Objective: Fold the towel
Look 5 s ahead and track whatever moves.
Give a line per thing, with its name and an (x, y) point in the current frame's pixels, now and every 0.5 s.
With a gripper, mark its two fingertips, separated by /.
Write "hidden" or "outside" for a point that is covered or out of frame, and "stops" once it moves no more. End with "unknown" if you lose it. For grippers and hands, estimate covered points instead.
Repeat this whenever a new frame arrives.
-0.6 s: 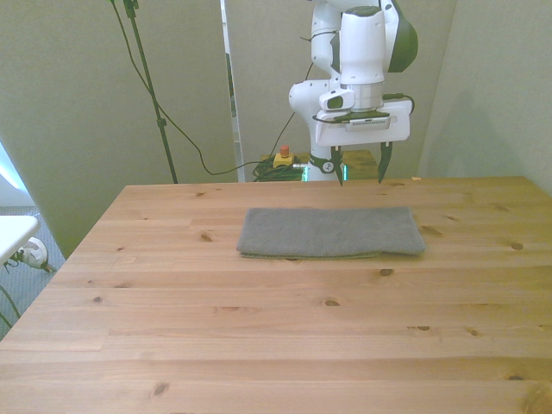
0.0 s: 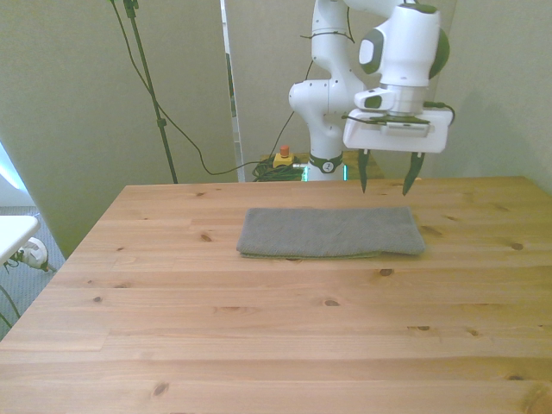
gray towel: (330, 232) (330, 232) (330, 232) (330, 232) (330, 232) (330, 232) (330, 232) (331, 232) (333, 234) (326, 226) (317, 222)
gripper: (365, 190)/(402, 193) (410, 207)/(443, 217) (412, 215)/(441, 228) (402, 215)/(428, 231) (390, 216)/(416, 233) (385, 216)/(411, 234) (384, 218)/(404, 233) (387, 224)/(399, 232) (396, 226)/(397, 227) (386, 198)/(387, 199) (352, 182)/(353, 182)

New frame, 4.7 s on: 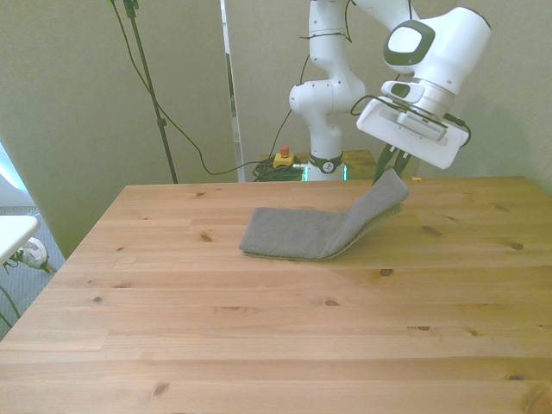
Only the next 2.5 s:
gray towel: (323, 223) (313, 221) (302, 219) (293, 218) (289, 221) (285, 224)
gripper: (375, 189)/(376, 189) (334, 183)/(335, 183) (310, 177)/(310, 178) (284, 183)/(285, 183) (273, 199)/(273, 199) (272, 183)/(285, 186)

